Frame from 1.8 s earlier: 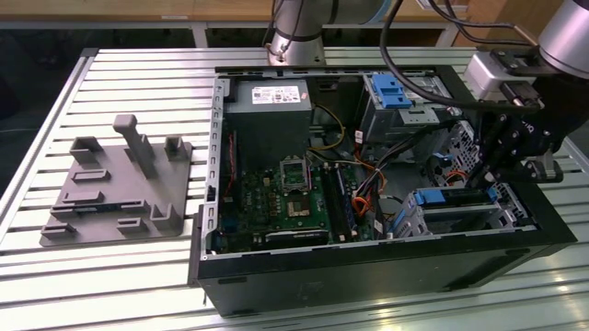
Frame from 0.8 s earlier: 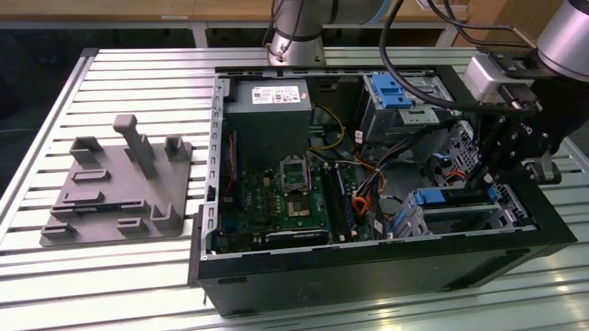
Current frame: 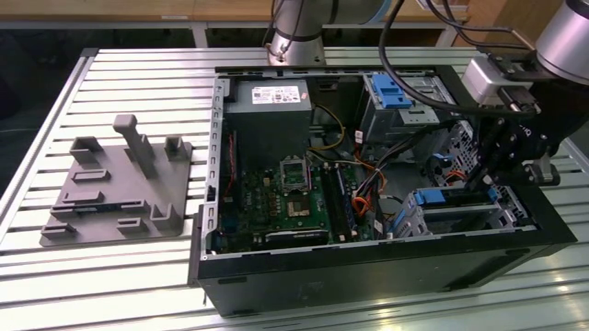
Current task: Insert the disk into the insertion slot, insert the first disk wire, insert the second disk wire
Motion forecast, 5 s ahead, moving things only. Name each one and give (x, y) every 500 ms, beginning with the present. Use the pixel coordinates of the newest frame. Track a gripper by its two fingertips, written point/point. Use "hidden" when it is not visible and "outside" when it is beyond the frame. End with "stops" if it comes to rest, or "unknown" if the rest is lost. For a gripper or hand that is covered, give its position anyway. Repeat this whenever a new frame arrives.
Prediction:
gripper: (473, 184)/(475, 188) (472, 185)/(474, 189) (471, 186)/(474, 190) (471, 186)/(473, 190) (471, 187)/(473, 191) (470, 187)/(472, 191) (470, 189)/(472, 193) (470, 187)/(474, 195) (474, 177)/(481, 190) (483, 168)/(490, 180) (483, 167)/(490, 180)

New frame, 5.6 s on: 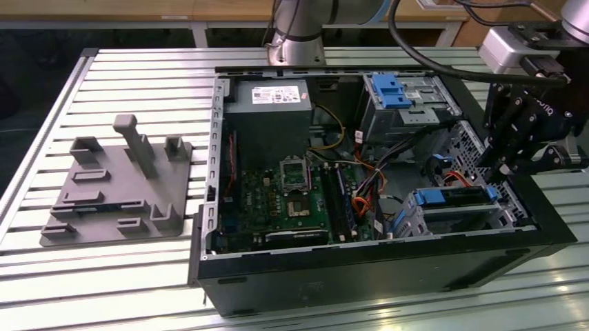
gripper: (483, 167)/(490, 180) (483, 167)/(490, 180) (479, 161)/(486, 173) (473, 153)/(481, 164) (472, 151)/(480, 161) (471, 147)/(482, 160) (471, 145)/(484, 156) (467, 141)/(483, 154) (458, 142)/(473, 154) (446, 144)/(460, 156) (442, 146)/(456, 158)

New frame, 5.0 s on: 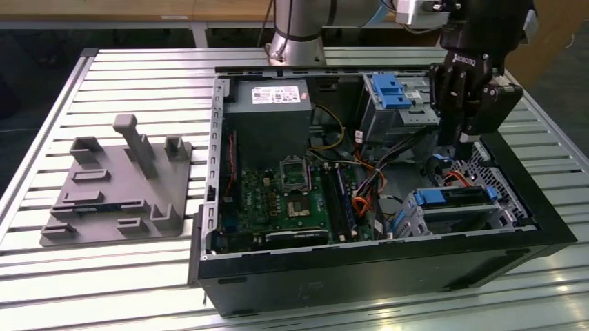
gripper: (442, 146)/(456, 158) (443, 148)/(458, 160) (439, 150)/(454, 162) (439, 152)/(455, 164) (439, 155)/(455, 168) (439, 157)/(454, 170) (437, 158)/(452, 171) stops

